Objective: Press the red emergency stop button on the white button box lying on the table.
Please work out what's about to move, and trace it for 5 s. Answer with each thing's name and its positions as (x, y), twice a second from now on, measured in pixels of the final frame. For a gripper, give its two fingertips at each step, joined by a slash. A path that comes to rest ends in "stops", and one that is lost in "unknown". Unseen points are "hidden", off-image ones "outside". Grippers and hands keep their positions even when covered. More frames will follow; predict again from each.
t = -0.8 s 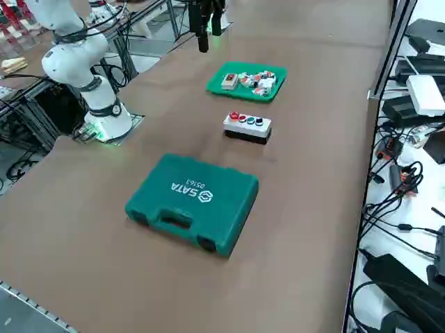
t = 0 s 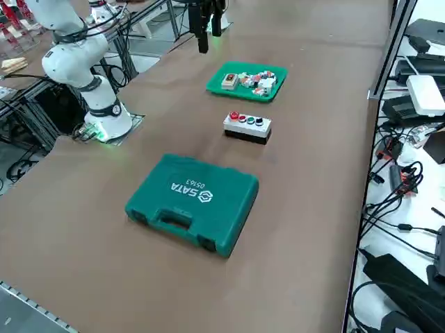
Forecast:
gripper: (202, 52)/(216, 37) (202, 52)/(216, 36) (203, 56)/(217, 40) (207, 60)/(212, 54) (208, 56)/(209, 56) (216, 57)/(216, 57) (229, 84)/(229, 83) (234, 106)/(234, 105) (234, 106)/(234, 106) (235, 110)/(235, 110) (233, 113)/(234, 112)

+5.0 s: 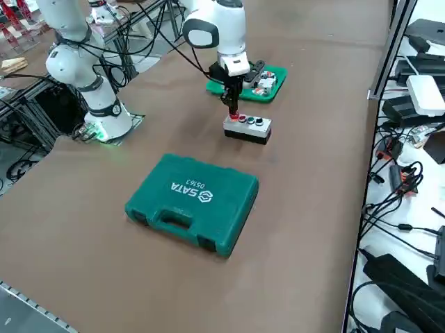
gripper: (233, 113)/(234, 112) (232, 114)/(233, 114) (232, 114)/(232, 114) (232, 115)/(232, 114) (232, 115)/(233, 115) (232, 115)/(233, 115) (233, 116)/(234, 115) (234, 116)/(234, 115) (236, 113)/(236, 113) (232, 94)/(234, 93) (225, 71)/(234, 65)

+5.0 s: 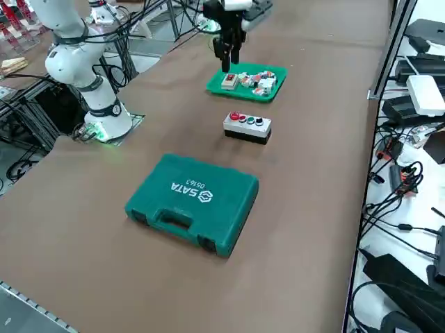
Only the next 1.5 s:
gripper: (225, 71)/(234, 65) (205, 60)/(225, 46) (185, 61)/(204, 46) (197, 53)/(212, 38)

